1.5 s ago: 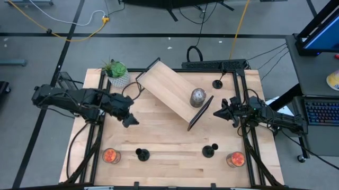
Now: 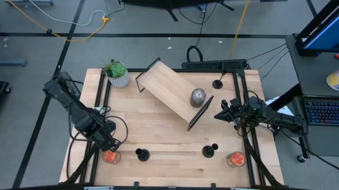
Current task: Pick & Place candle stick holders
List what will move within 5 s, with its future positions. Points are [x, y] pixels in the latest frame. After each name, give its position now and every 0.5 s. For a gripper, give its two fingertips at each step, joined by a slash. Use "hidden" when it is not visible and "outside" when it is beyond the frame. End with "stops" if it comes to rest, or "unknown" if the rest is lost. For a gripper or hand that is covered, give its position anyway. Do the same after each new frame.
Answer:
orange candle in glass jar: [112, 156] [112, 156] [112, 156] [112, 156] [114, 155] [115, 152] [117, 143] [127, 129] [144, 118] [165, 111] [177, 106]
robot's left gripper: [106, 143]/[111, 146] [103, 146]/[110, 151] [101, 144]/[108, 150] [104, 148]/[108, 153] [108, 148]/[108, 149] [111, 149]/[111, 149] [105, 138]/[106, 138] [118, 123]/[118, 123] [137, 111]/[137, 111] [160, 103]/[160, 103] [173, 100]/[173, 100]

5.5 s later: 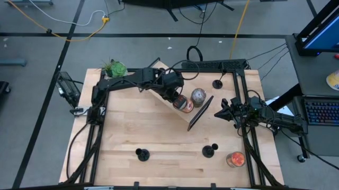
robot's left gripper: [176, 99]/[176, 99] [178, 102]/[178, 102] [180, 101]/[180, 101] [180, 100]/[180, 101] [181, 95]/[184, 98] [166, 98]/[169, 101] [173, 108]/[174, 109] [178, 109]/[178, 109] [165, 107]/[166, 108] [151, 105]/[152, 106] [146, 110]/[147, 110]

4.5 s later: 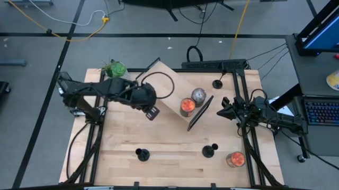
robot's left gripper: [151, 105]/[152, 106] [146, 110]/[147, 110] [141, 108]/[141, 109] [135, 106]/[136, 106] [132, 106]/[132, 107] stops
robot's right gripper: [217, 113]/[217, 113] [219, 115]/[219, 115] [220, 121]/[220, 121] [224, 127]/[224, 127] [233, 141]/[233, 141] [244, 150]/[244, 150] [245, 151]/[246, 150] [242, 151]/[245, 147] [242, 151]/[247, 145] [240, 150]/[245, 144] [237, 154]/[241, 148]

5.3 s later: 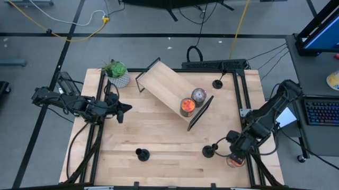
orange candle in glass jar: [236, 159] [236, 159] [236, 159] [233, 159] [230, 158] [230, 157] [232, 156] [229, 162] [215, 168] [199, 159] [197, 124]
robot's left gripper: [132, 106]/[133, 107] [132, 106]/[132, 107] [132, 107]/[132, 107] [132, 107]/[132, 107] [132, 107]/[132, 107] [132, 109]/[133, 109] [134, 110]/[134, 111] [140, 113]/[142, 116] [147, 114]/[148, 117] stops
robot's right gripper: [238, 157]/[242, 151] [237, 156]/[241, 150] [235, 156]/[238, 152] [236, 154]/[237, 154] [236, 154]/[236, 154] [237, 154]/[237, 154] [240, 150]/[240, 150] [240, 159]/[240, 159] [223, 166]/[223, 166] [206, 156]/[206, 156] [204, 119]/[204, 119]

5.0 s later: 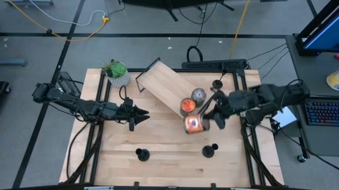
orange candle in glass jar: [197, 124] [191, 107] [186, 90] [184, 86] [184, 90] [183, 92] stops
robot's right gripper: [204, 119]/[204, 119] [203, 86]/[203, 86] [194, 73]/[194, 73] [187, 80]/[187, 80] [187, 82]/[187, 82] [186, 85]/[186, 85] [186, 85]/[187, 84] [185, 83]/[185, 82] [204, 88]/[204, 88] [219, 78]/[219, 78] [223, 66]/[223, 66]

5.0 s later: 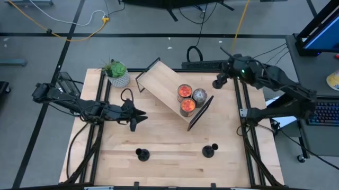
thin black candlestick holder: [219, 80] [219, 80] [219, 80] [219, 80] [219, 80] [219, 79] [219, 77] [221, 71] [222, 64] [205, 52] [181, 56]
robot's left gripper: [147, 114]/[148, 118] [146, 110]/[148, 115] [140, 102]/[141, 107] [138, 102]/[139, 107] [138, 102]/[139, 107] [137, 102]/[139, 107] [137, 102]/[139, 107] [137, 102]/[139, 107] [137, 102]/[139, 107] [138, 99]/[139, 104] [134, 86]/[136, 92]
robot's right gripper: [223, 66]/[223, 66] [223, 60]/[224, 60] [222, 61]/[225, 61] [225, 67]/[229, 67] [225, 71]/[229, 71] [222, 71]/[226, 71] [222, 73]/[224, 73] [223, 72]/[223, 72] [225, 65]/[225, 65] [216, 55]/[216, 55] [197, 57]/[197, 57]

